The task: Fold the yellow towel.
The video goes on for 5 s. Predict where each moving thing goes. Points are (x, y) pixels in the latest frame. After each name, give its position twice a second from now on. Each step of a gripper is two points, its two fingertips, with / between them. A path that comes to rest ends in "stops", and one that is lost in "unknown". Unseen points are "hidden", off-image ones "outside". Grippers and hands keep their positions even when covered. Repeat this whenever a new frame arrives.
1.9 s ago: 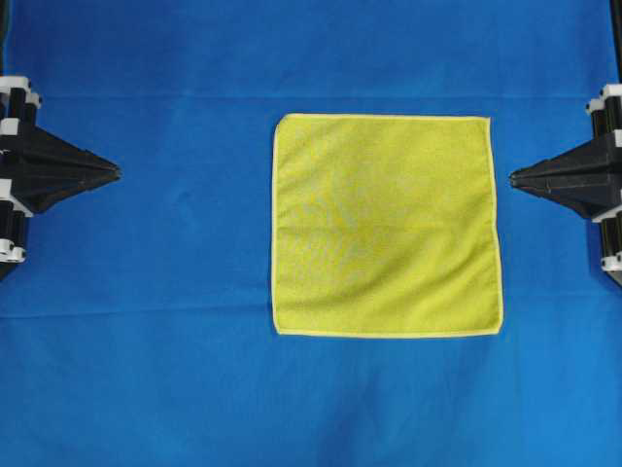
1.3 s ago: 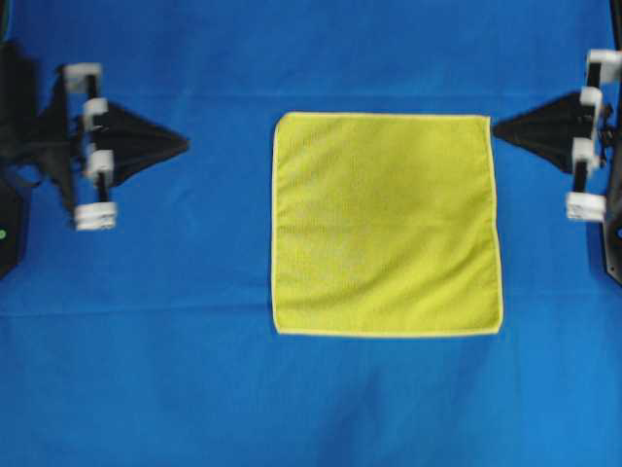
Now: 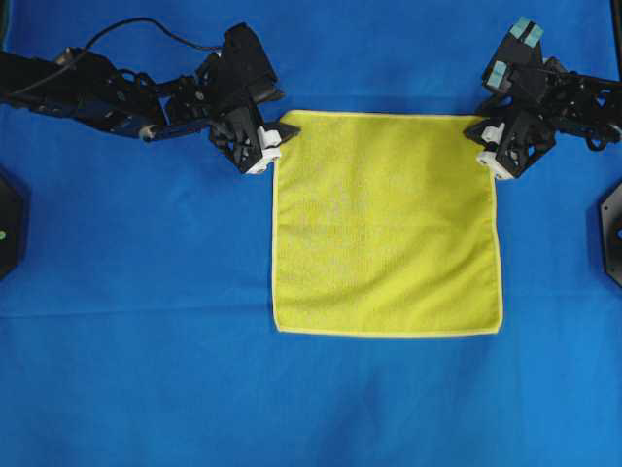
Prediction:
yellow towel: (386, 226) (386, 223) (388, 216) (390, 244) (392, 268) (393, 275) (391, 277) (390, 279) (389, 280) (390, 274) (385, 268)
robot's left gripper: (291, 93)/(308, 135) (291, 119)/(293, 126) (292, 106)/(294, 113) (293, 169)/(294, 176) (294, 278)/(293, 286) (296, 307)/(295, 315) (307, 287)/(299, 339) (304, 226)/(303, 276) (300, 198)/(304, 244) (300, 206)/(303, 239) (292, 222)/(293, 230)
robot's right gripper: (462, 140)/(484, 104) (470, 130)/(479, 116) (481, 112)/(490, 98) (482, 165)/(490, 150) (491, 281)/(494, 264) (485, 316)/(487, 299) (482, 341)/(487, 286) (478, 268)/(491, 216) (480, 242)/(499, 195) (479, 242)/(496, 198) (483, 226)/(489, 210)

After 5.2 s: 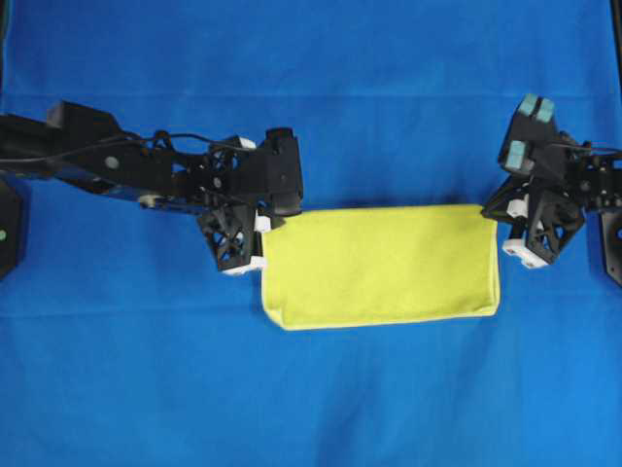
yellow towel: (380, 266) (380, 237) (381, 208) (379, 186) (377, 172) (401, 180) (444, 183) (398, 188) (370, 192) (362, 191) (351, 191)
robot's left gripper: (287, 217)/(288, 225) (275, 188)/(275, 198) (276, 199)/(277, 209) (322, 271)/(320, 281) (375, 292)/(373, 302) (427, 298)/(425, 309) (450, 300)/(448, 310) (353, 295)/(352, 304) (346, 289)/(341, 319) (331, 268)/(322, 322) (273, 249)/(261, 307)
robot's right gripper: (482, 217)/(489, 201) (496, 194)/(502, 176) (492, 171)/(500, 154) (452, 74)/(463, 59) (374, 41)/(385, 25) (418, 48)/(429, 33) (446, 60)/(458, 44) (344, 73)/(354, 58) (338, 74)/(348, 58) (338, 85)/(365, 43) (356, 74)/(386, 30)

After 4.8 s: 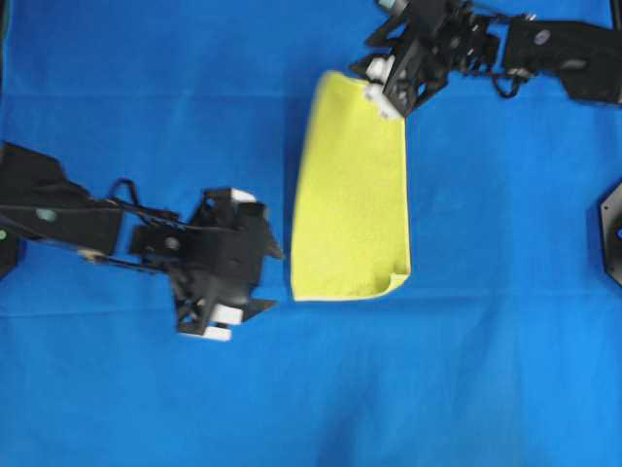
yellow towel: (352, 191) (350, 191) (349, 191) (349, 191) (349, 191) (349, 191) (349, 189) (350, 184) (351, 177) (353, 186) (352, 220)
robot's left gripper: (295, 257)/(284, 313) (244, 214)/(235, 274) (176, 150)/(176, 209) (177, 148)/(178, 206) (252, 99)/(263, 152) (302, 79)/(318, 122) (304, 76)/(318, 107) (307, 89)/(310, 98) (310, 75)/(313, 84) (305, 88)/(308, 98) (297, 177)/(298, 187)
robot's right gripper: (341, 77)/(370, 34) (387, 112)/(413, 63) (461, 150)/(477, 99) (462, 149)/(479, 99) (408, 106)/(434, 62) (382, 114)/(408, 75) (379, 107)/(403, 74) (388, 100)/(398, 86) (395, 81)/(406, 66) (404, 89)/(415, 74) (412, 168)/(421, 152)

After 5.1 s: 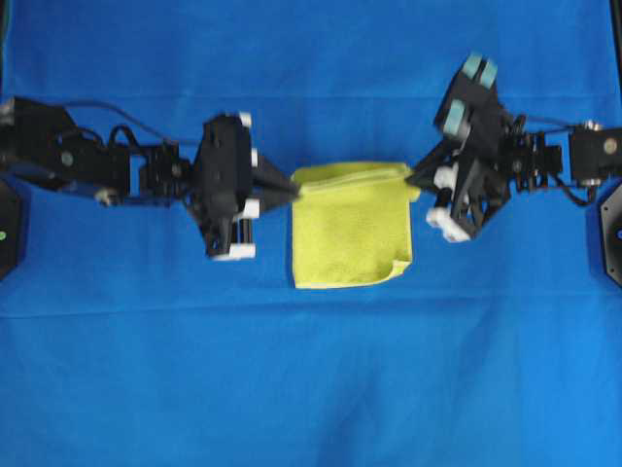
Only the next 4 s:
robot's left gripper: (296, 194)/(296, 204) (298, 265)/(297, 275) (304, 258)/(299, 292) (294, 245)/(289, 284) (212, 213)/(205, 257) (115, 192)/(106, 237) (97, 190)/(90, 233) (97, 190)/(90, 233) unknown
robot's right gripper: (410, 184)/(419, 167) (407, 244)/(414, 227) (397, 266)/(410, 230) (395, 278)/(408, 226) (443, 236)/(451, 174) (515, 208)/(521, 145) (527, 208)/(532, 150) (527, 204)/(532, 146) unknown

